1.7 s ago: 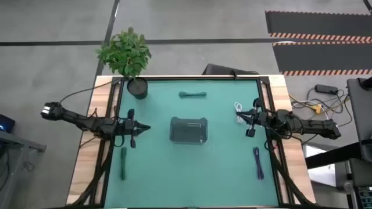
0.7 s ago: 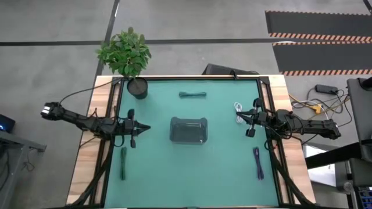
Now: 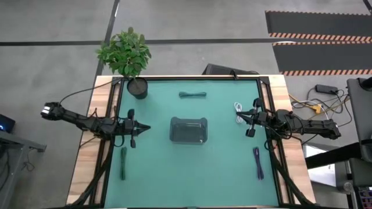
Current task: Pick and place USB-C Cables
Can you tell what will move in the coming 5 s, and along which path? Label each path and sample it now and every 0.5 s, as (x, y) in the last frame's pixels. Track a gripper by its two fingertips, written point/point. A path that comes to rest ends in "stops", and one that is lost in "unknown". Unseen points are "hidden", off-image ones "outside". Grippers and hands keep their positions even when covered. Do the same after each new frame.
robot's left gripper: (151, 128)/(151, 128) (151, 128)/(151, 128) (151, 128)/(151, 128) (150, 124)/(150, 124) (143, 116)/(143, 116) (145, 117)/(145, 117) (158, 125)/(158, 125) (165, 154)/(165, 154) (143, 167)/(143, 167) (125, 163)/(125, 163) (119, 162)/(124, 163)
robot's right gripper: (236, 114)/(236, 114) (236, 114)/(236, 114) (236, 114)/(236, 114) (236, 114)/(236, 114) (238, 111)/(238, 111) (245, 106)/(245, 106) (252, 102)/(252, 102) stops

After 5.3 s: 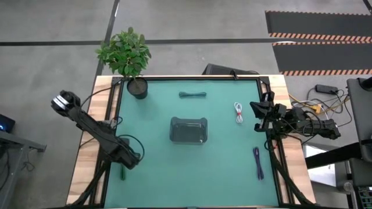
green coiled USB-C cable: (123, 164) (123, 164) (124, 164) (134, 162) (155, 157) (176, 153) (183, 140) (184, 132) (185, 129) (186, 128) (189, 124)
robot's left gripper: (119, 161)/(126, 162) (122, 161)/(125, 162) (125, 160)/(126, 160) (131, 162)/(132, 162) (160, 147)/(161, 148) (180, 152)/(180, 152) (186, 138)/(186, 139) (185, 132)/(185, 133) (185, 130)/(185, 131) (185, 128)/(185, 129) (189, 126)/(189, 126)
robot's right gripper: (249, 103)/(249, 103) (248, 104)/(248, 104) (248, 104)/(248, 104) (248, 104)/(248, 104) (247, 105)/(247, 105) (246, 108)/(246, 108) (246, 110)/(246, 110) (244, 111)/(244, 111) (242, 112)/(242, 112) stops

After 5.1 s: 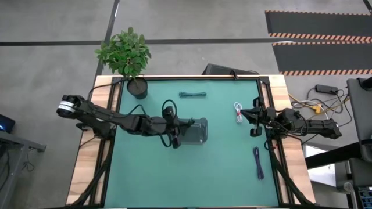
green coiled USB-C cable: (189, 124) (189, 121) (188, 121) (177, 127) (183, 127) (187, 127) (185, 128) (185, 128) (186, 128) (187, 130) (188, 132)
robot's left gripper: (189, 125)/(189, 125) (187, 122)/(188, 123) (189, 119)/(190, 120) (180, 125)/(180, 126) (187, 125)/(187, 125) (193, 124)/(193, 125) (190, 125)/(191, 126) (190, 125)/(190, 126) (194, 125)/(194, 126) stops
robot's right gripper: (240, 112)/(240, 112) (240, 112)/(240, 112) (248, 108)/(248, 108) (247, 108)/(247, 108) (249, 107)/(249, 107) (248, 107)/(248, 107) stops

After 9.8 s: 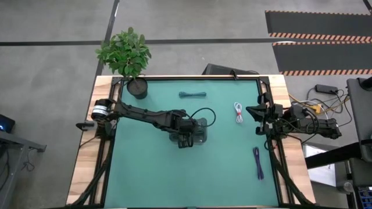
robot's left gripper: (187, 129)/(188, 131) (187, 128)/(188, 132) (188, 127)/(188, 131) (182, 133)/(181, 137) (165, 121)/(164, 126) (156, 117)/(156, 122) (156, 117)/(156, 122) (156, 117)/(156, 122) (155, 116)/(155, 121) stops
robot's right gripper: (245, 109)/(245, 109) (245, 109)/(245, 109) (244, 108)/(244, 108) (240, 111)/(240, 111) (239, 109)/(239, 109) (234, 102)/(234, 102) (223, 101)/(223, 101) (229, 110)/(229, 110) (237, 113)/(237, 113) (238, 111)/(238, 111) (235, 113)/(238, 112)

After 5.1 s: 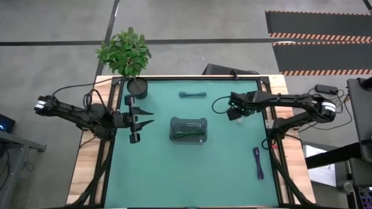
white coiled USB-C cable with red tie: (238, 113) (238, 113) (238, 113) (238, 113) hidden hidden hidden (199, 100) (194, 106) (192, 116) (190, 121)
robot's right gripper: (233, 113)/(238, 112) (229, 114)/(235, 112) (229, 116)/(235, 114) (230, 115)/(234, 114) (232, 115)/(233, 114) (228, 108)/(229, 107) (210, 100)/(211, 99) (197, 102)/(198, 101) (192, 109)/(192, 108) (190, 121)/(190, 120) (192, 127)/(192, 126)

